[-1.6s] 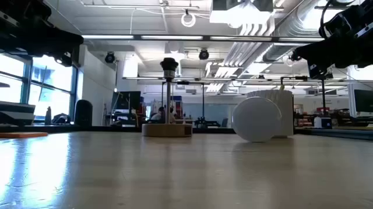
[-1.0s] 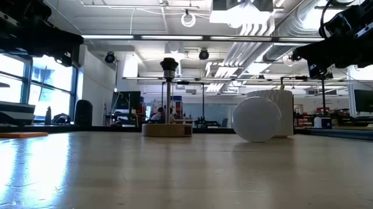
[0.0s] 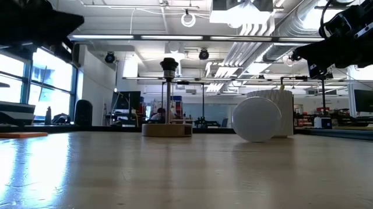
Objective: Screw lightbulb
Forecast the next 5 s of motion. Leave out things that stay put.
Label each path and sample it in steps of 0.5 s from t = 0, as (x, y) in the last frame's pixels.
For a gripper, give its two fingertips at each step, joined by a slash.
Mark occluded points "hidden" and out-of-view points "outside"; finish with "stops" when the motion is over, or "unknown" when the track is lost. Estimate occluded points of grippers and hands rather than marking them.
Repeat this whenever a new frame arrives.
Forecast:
lamp stand with round wooden base and socket: (168, 100) (168, 100) (168, 100) (168, 100) (168, 100) (164, 97) (161, 94) stops
robot's left gripper: (84, 19)/(84, 19) (101, 9)/(101, 8) (148, 59)/(148, 57) (161, 93)/(167, 91) (175, 97)/(181, 95) (171, 86)/(171, 85) (168, 77)/(169, 77) (165, 84)/(167, 82) (137, 91)/(141, 86) (148, 74)/(153, 65) (219, 92)/(228, 88)

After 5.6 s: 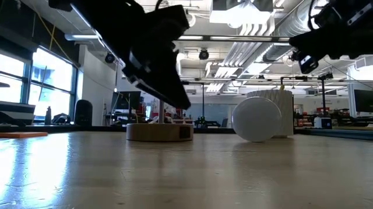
white light bulb: (256, 119) (256, 119) (256, 119) (254, 118) (247, 117) (233, 118) (211, 102) hidden hidden hidden hidden
robot's left gripper: (180, 105)/(185, 106) (146, 89)/(149, 91) (105, 107)/(107, 112) (95, 107)/(97, 111) (97, 106)/(99, 110) (97, 106)/(99, 110) (91, 106)/(93, 109) (154, 52)/(163, 49) outside outside outside
robot's right gripper: (288, 45)/(288, 45) (281, 75)/(280, 76) (269, 101)/(257, 99) (282, 114)/(260, 112) (270, 125)/(250, 121) (253, 149)/(237, 144) (219, 140)/(216, 140) outside outside outside outside

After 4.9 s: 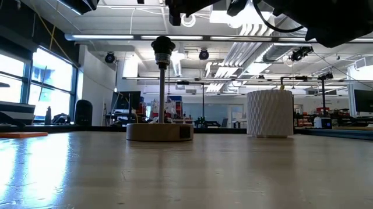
white light bulb: hidden hidden hidden hidden hidden (222, 5) (218, 3) hidden (148, 3) (128, 45) (132, 55)
robot's left gripper: outside outside (231, 2)/outside (219, 28)/(224, 22) (221, 22)/(226, 15) (217, 29)/(222, 22) (216, 12)/(222, 5) outside (142, 26)/(147, 23) (115, 78)/(119, 75) (112, 108)/(115, 106)
robot's right gripper: outside outside outside outside/(203, 5) outside/(215, 7) (225, 7)/(219, 21) (261, 41)/(256, 50) (250, 68)/(243, 72) (183, 14)/(186, 18) (189, 65)/(185, 73) (183, 72)/(182, 79)

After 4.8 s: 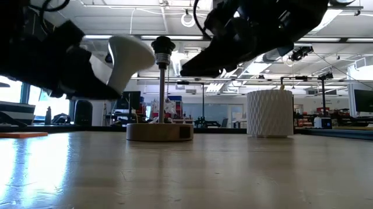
white light bulb: (128, 66) (138, 38) (147, 10) (151, 9) (162, 8) (172, 6) (172, 8) (171, 8) (171, 9) (169, 10) (168, 12)
robot's left gripper: (114, 97)/(117, 97) (134, 67)/(135, 62) (151, 43)/(150, 36) (154, 44)/(154, 37) (157, 56)/(159, 49) (150, 68)/(157, 66) (169, 61)/(176, 56) (173, 60)/(178, 58) (172, 62)/(178, 58) (159, 64)/(169, 62) (141, 52)/(151, 51)
robot's right gripper: (183, 70)/(181, 76) (178, 59)/(175, 70) (153, 10)/(151, 32) (141, 7)/(141, 19) outside (163, 15)/(163, 22) (163, 23)/(164, 29) (163, 30)/(164, 35) (164, 36)/(166, 41) (165, 43)/(168, 49) (169, 43)/(172, 49)

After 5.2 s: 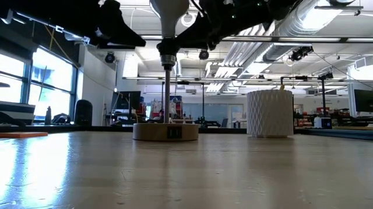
white light bulb: (169, 12) (168, 12) (168, 12) (166, 14) (164, 15) (163, 16) (161, 13) (166, 9) (174, 9) (172, 11) (170, 13)
robot's left gripper: (136, 45)/(145, 44) (134, 21)/(142, 19) outside (153, 9)/(154, 9) (146, 8)/(147, 8) (147, 7)/(148, 7) (147, 5)/(148, 4) (144, 5)/(145, 5) (146, 18)/(146, 18) outside (141, 16)/(141, 16)
robot's right gripper: (176, 42)/(178, 47) (196, 58)/(199, 62) (196, 8)/(196, 8) outside (191, 20)/(192, 20) (176, 30)/(177, 45) (156, 20)/(155, 35) (162, 9)/(162, 17) (163, 14)/(163, 23) (160, 26)/(161, 33) (158, 34)/(161, 39)

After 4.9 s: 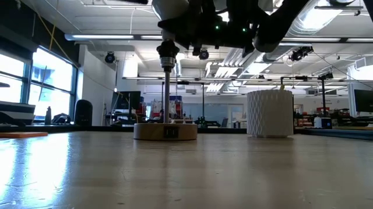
lamp stand with round wooden base and socket: (166, 93) (165, 93) (164, 93) (162, 93) stops
white light bulb: (170, 13) (168, 14) (165, 14) (162, 15) stops
robot's left gripper: (148, 4)/(148, 4) (135, 43)/(135, 43) (142, 74)/(145, 71) (166, 79)/(171, 76) (169, 75)/(171, 75) (171, 75)/(174, 75) (161, 75)/(169, 77) (170, 67)/(174, 62) stops
robot's right gripper: (158, 32)/(161, 38) (155, 40)/(160, 46) (151, 43)/(156, 48) (152, 44)/(156, 49) (152, 44)/(156, 49) (156, 48)/(163, 52) (156, 49)/(162, 54) (155, 49)/(161, 53) (155, 49)/(161, 53) (158, 50)/(165, 55) (154, 53)/(163, 58)

